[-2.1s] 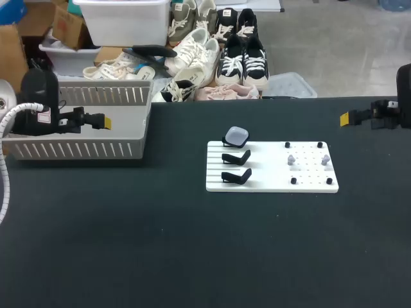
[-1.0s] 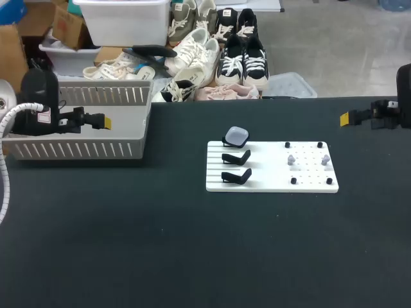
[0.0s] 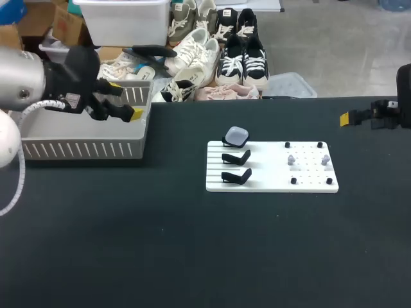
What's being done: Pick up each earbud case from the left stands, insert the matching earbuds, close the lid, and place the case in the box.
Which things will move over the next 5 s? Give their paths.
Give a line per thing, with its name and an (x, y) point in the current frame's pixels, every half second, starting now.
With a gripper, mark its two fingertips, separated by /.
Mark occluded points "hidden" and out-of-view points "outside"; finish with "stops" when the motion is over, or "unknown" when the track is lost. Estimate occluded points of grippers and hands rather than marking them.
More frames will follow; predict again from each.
robot's left gripper: (122, 92)/(140, 114) (157, 98)/(162, 126) (184, 111)/(185, 137) (200, 116)/(201, 140) (215, 120)/(214, 141) (224, 126)/(223, 143) (227, 128)/(226, 142) (229, 128)/(228, 144) (233, 131)/(232, 144) (233, 131)/(232, 143) (233, 131)/(233, 141)

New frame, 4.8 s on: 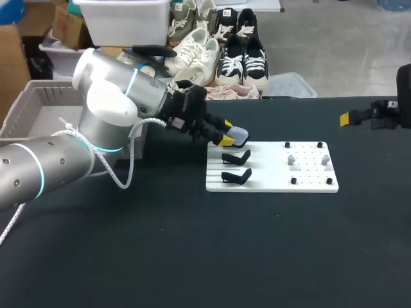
lavender earbud case: (236, 136) (237, 135) (235, 130) (230, 119) (225, 119) (224, 123) (227, 126) (235, 129) (241, 130) stops
robot's left gripper: (233, 131)/(233, 141) (234, 133)/(233, 140) (232, 128)/(232, 135) (226, 113)/(224, 120) (223, 117)/(221, 125) (220, 121)/(219, 129) (218, 121)/(219, 129) (234, 128)/(234, 137) (239, 128)/(239, 137) stops
robot's right gripper: (343, 122)/(372, 124) (343, 122)/(372, 124) (343, 122)/(372, 124) (343, 122)/(372, 124) (343, 122)/(372, 124) (343, 122)/(372, 124) (343, 122)/(372, 124) (341, 124)/(369, 126) (311, 131)/(337, 123) (280, 140)/(307, 127) (264, 142)/(292, 129)

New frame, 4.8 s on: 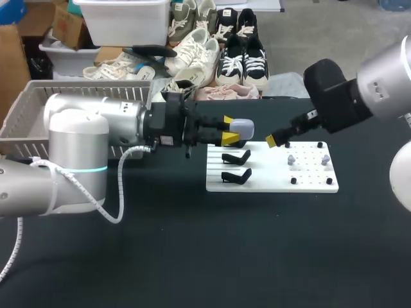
robot's right gripper: (270, 142)/(297, 129) (256, 140)/(283, 125) (246, 138)/(275, 123) (245, 136)/(274, 122) (245, 130)/(275, 117) (254, 117)/(285, 102) (303, 140)/(339, 124) (314, 162)/(351, 149) (318, 162)/(341, 153) (322, 161)/(336, 155) (323, 164)/(336, 158)

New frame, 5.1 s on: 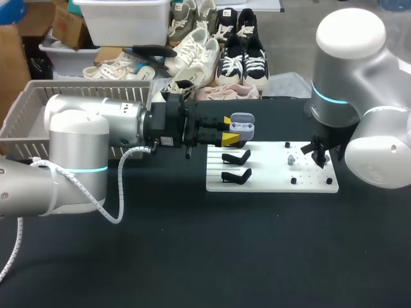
lavender earbud: (326, 159) (326, 159) (326, 159) (326, 159) (327, 157) (329, 151) (326, 146) (314, 146) (299, 146) (284, 141) (268, 134)
robot's right gripper: (323, 164)/(336, 158) (324, 163)/(335, 158) (324, 163)/(334, 158) (326, 162)/(331, 160) (326, 158)/(332, 156) (329, 155)/(336, 153) (322, 146)/(328, 144) (319, 147)/(326, 146) (301, 147)/(308, 148) (286, 143)/(293, 144) (266, 132)/(273, 133)

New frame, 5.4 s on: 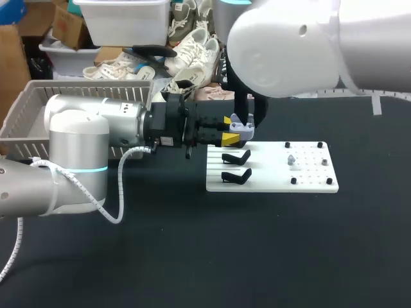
robot's right gripper: (248, 123)/(256, 124) (245, 120)/(252, 121) (244, 121)/(251, 122) (245, 123)/(252, 124) (245, 127)/(252, 127) (240, 123)/(255, 125) (261, 125)/(277, 127) (292, 137)/(311, 142) (293, 153)/(309, 160) (288, 154)/(304, 161) (286, 159)/(301, 164)

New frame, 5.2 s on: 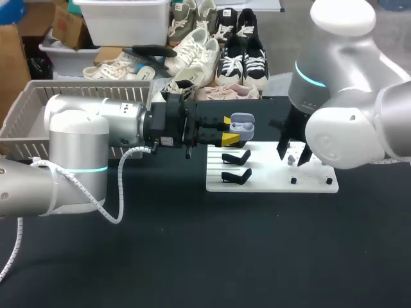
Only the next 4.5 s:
lavender earbud: (291, 159) (291, 159) (291, 159) (291, 159) (296, 153) (301, 139) (280, 124) (258, 114) (249, 112) (248, 112)
robot's right gripper: (286, 158)/(299, 163) (287, 158)/(299, 162) (288, 159)/(297, 163) (290, 160)/(296, 162) (294, 153)/(300, 156) (298, 139)/(304, 141) (284, 116)/(291, 117) (251, 113)/(258, 112) (246, 110)/(253, 109) (239, 115)/(245, 114)

